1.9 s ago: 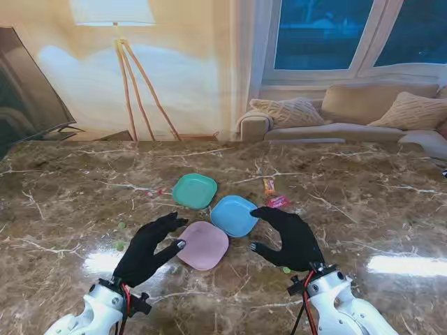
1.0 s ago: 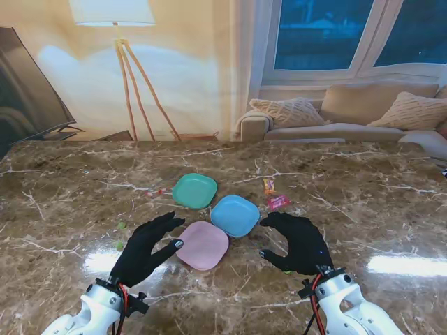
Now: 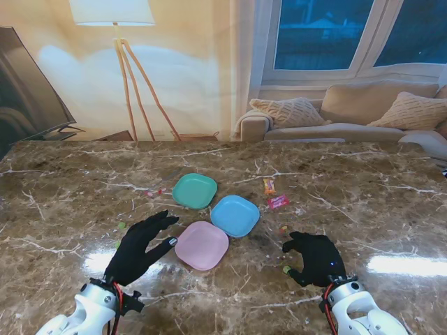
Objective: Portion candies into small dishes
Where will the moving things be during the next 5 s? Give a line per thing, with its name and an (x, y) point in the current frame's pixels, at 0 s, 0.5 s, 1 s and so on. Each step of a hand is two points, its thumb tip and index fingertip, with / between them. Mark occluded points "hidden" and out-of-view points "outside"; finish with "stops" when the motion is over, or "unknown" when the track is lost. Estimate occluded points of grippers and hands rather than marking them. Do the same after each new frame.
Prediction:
round green candy: (286, 269) (286, 269) (286, 269) (286, 269) (287, 271) (287, 272) (285, 272) (284, 271) (276, 261) (241, 244) (217, 242)
right hand: (288, 271)/(284, 250) (291, 274)/(285, 257) (290, 276)/(285, 261) (289, 277)/(284, 264) (289, 277)/(286, 266) (289, 277)/(286, 267) (288, 277)/(286, 268) (287, 275)/(285, 266) (278, 266)/(277, 257) (244, 248)/(243, 239) (219, 246)/(218, 237)

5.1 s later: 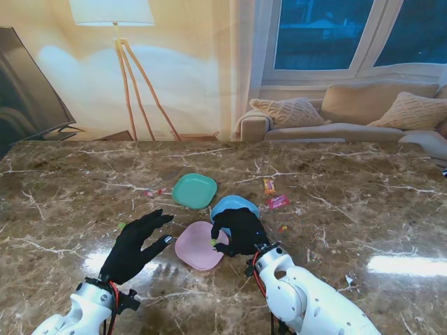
round green candy: (214, 242) (212, 244) (205, 239) (204, 234) (208, 239) (213, 241) (218, 241) stops
right hand: (216, 246)/(214, 237) (214, 248)/(212, 239) (214, 247)/(209, 236) (241, 231)/(236, 219) (271, 230)/(264, 222) (284, 232)/(276, 225) (285, 231)/(279, 222) (285, 229)/(281, 223) stops

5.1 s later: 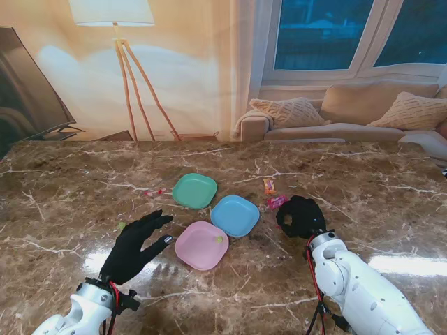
small red and yellow gummy: (281, 225) (281, 225) (282, 225) (276, 228) (262, 226) (246, 218) (241, 223) stops
right hand: (283, 226)/(279, 223) (282, 225)/(279, 221) (284, 226)/(281, 222) (279, 229)/(275, 225) (265, 226)/(261, 222) (248, 218)/(244, 214) (244, 216)/(239, 211) (258, 213)/(252, 201) (274, 209)/(268, 192) (280, 209)/(275, 193) (280, 207)/(275, 192)

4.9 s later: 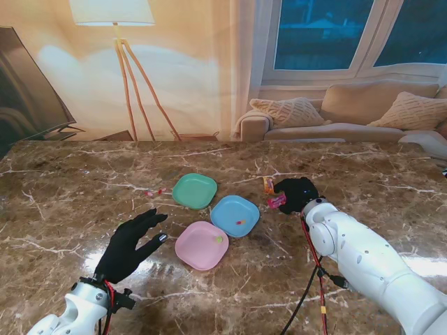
pink wrapped candy: (277, 201) (277, 201) (277, 202) (278, 202) (279, 203) (281, 206) (276, 201) (254, 180) (220, 178) (201, 179) (195, 182)
right hand: (280, 207)/(275, 191) (278, 208)/(275, 194) (277, 206)/(275, 198) (277, 205)/(275, 198) (278, 206)/(275, 199) (282, 209)/(279, 202) (276, 203)/(274, 196) (254, 183)/(251, 176) (220, 181)/(218, 174) (202, 182)/(199, 175) (196, 184)/(193, 178)

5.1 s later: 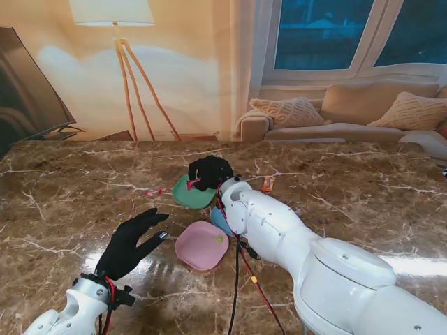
pink wrapped candy: (194, 183) (198, 194) stops
orange wrapped candy: (268, 184) (268, 184) hidden hidden (268, 184) (267, 184) (265, 184) (262, 186) (261, 188) (261, 189) (260, 192)
right hand: (195, 185)/(192, 179) (197, 186)/(191, 178) (217, 178)/(212, 169) (244, 173)/(242, 163) (262, 180)/(268, 170) (265, 185)/(274, 175) (260, 188)/(270, 178) (262, 190)/(266, 180) (265, 191)/(264, 181) (265, 194)/(262, 180) (264, 195)/(261, 187)

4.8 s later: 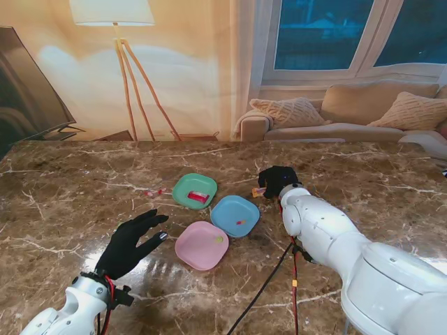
orange wrapped candy: (261, 191) (260, 193) (259, 194) (258, 191) (257, 181) (250, 170) (219, 168) (201, 179) (198, 190) (198, 193) (198, 193)
right hand: (265, 195)/(261, 186) (263, 196)/(261, 188) (263, 197)/(260, 190) (262, 194)/(259, 186) (260, 184)/(258, 177) (253, 173)/(251, 167) (222, 171)/(220, 164) (204, 179)/(201, 173) (199, 182)/(196, 175) (199, 176)/(197, 166) (224, 172)/(223, 157)

